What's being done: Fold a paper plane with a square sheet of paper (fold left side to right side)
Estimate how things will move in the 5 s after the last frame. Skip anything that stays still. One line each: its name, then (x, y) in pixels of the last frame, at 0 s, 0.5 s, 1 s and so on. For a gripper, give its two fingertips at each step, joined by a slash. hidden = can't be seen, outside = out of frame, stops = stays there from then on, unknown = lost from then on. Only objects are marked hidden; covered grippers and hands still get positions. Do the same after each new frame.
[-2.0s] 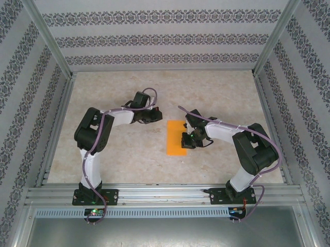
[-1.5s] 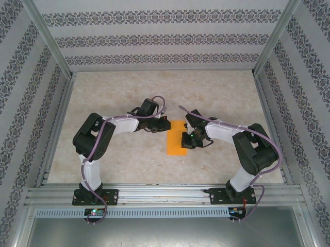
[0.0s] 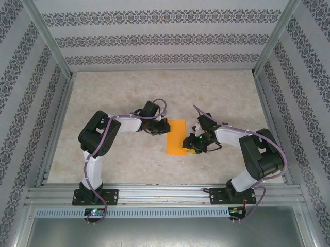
robot's left gripper: (170, 132)/(170, 132) (170, 132)/(170, 132) (170, 132)/(170, 132) (170, 132)/(170, 132) (164, 125)/(170, 126) (178, 149)/(185, 157) (180, 148)/(187, 157) (180, 151)/(183, 155) (180, 149)/(180, 150) (175, 148)/(176, 148) (176, 148)/(177, 148)
robot's right gripper: (182, 149)/(187, 151) (181, 146)/(185, 148) (181, 138)/(184, 140) (183, 135)/(184, 136) (183, 135)/(183, 135) (184, 137)/(184, 137) (184, 137)/(184, 137) (184, 137)/(184, 137) (185, 130)/(188, 132) (192, 140)/(192, 140) (185, 153)/(185, 153)

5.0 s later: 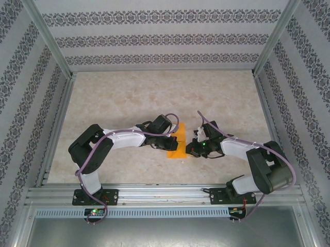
robot's left gripper: (176, 148)/(177, 148) (175, 148)/(175, 148) (171, 146)/(171, 146) (170, 146)/(170, 146) (171, 144)/(171, 145) (170, 145)/(170, 145) (170, 145)/(170, 145) (170, 145)/(170, 145) (170, 145)/(170, 145) (170, 145)/(170, 145) (167, 142)/(170, 143)
robot's right gripper: (185, 153)/(185, 153) (185, 154)/(185, 154) (184, 154)/(184, 154) (184, 154)/(184, 154) (184, 154)/(184, 154) (184, 154)/(184, 154) (183, 147)/(183, 147) (175, 145)/(175, 145) stops

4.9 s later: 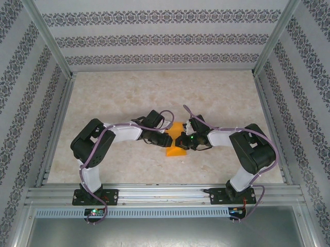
robot's left gripper: (168, 144)/(171, 145) (167, 143)/(167, 144) (172, 152)/(172, 152) (171, 154)/(171, 154) stops
robot's right gripper: (175, 146)/(175, 146) (175, 146)/(175, 146) (175, 146)/(175, 146) (175, 146)/(175, 146) (175, 146)/(175, 146) (173, 146)/(173, 146) (174, 148)/(174, 148) (176, 147)/(176, 147) (182, 142)/(182, 142) (187, 138)/(187, 138) (185, 137)/(185, 137)

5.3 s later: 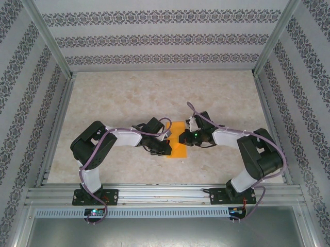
robot's left gripper: (171, 155)/(171, 155) (171, 154)/(171, 154) (175, 151)/(175, 151) (177, 149)/(177, 149) (175, 151)/(175, 151) (170, 155)/(170, 155) (167, 158)/(167, 158) (161, 146)/(165, 146) (169, 142)/(171, 141) stops
robot's right gripper: (179, 141)/(179, 141) (179, 143)/(179, 143) (179, 143)/(179, 143) (179, 144)/(179, 144) (179, 144)/(179, 144) (179, 143)/(179, 143) (179, 143)/(179, 143) (179, 133)/(184, 135) (185, 131)/(193, 135) (185, 132)/(192, 136) (183, 134)/(189, 137)

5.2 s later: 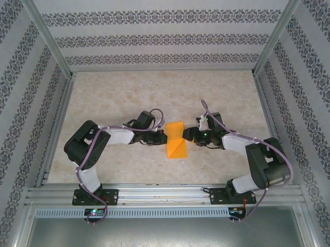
orange folded paper: (176, 139) (176, 139) (175, 139) (178, 128) (178, 95) (169, 86) (167, 85) (166, 92) (157, 106) (149, 122) (152, 133)
robot's left gripper: (168, 142)/(168, 142) (167, 141)/(167, 141) (166, 141)/(167, 141) (154, 120)/(162, 121) (146, 102)/(154, 104) (159, 100)/(161, 101) (161, 100)/(161, 100) (161, 102)/(161, 102) (153, 113)/(154, 113) (143, 134)/(143, 134) (148, 146)/(148, 146)
robot's right gripper: (182, 136)/(187, 139) (177, 138)/(182, 141) (176, 138)/(177, 139) (179, 125)/(179, 125) (182, 95)/(182, 95) (174, 86)/(174, 86) (171, 87)/(171, 87) (174, 90)/(175, 89) (196, 96)/(202, 97) (223, 113)/(232, 117) (226, 116)/(237, 122)

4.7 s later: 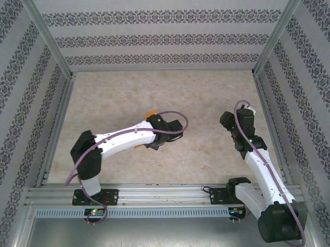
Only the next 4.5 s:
orange folded paper: (148, 129) (154, 135) (160, 141) stops
robot's left gripper: (143, 139)/(144, 139) (154, 148)/(154, 148) (162, 149)/(166, 149) (167, 143)/(174, 142) (150, 128)/(157, 127) (139, 126)/(145, 125) (138, 127)/(144, 126) (144, 136)/(150, 134) (150, 145)/(155, 143) (153, 145)/(157, 143)
robot's right gripper: (226, 115)/(236, 121) (225, 117)/(235, 123) (222, 119)/(232, 125) (212, 121)/(222, 127) (196, 128)/(199, 131) (177, 137)/(177, 137) (171, 139)/(171, 139) stops

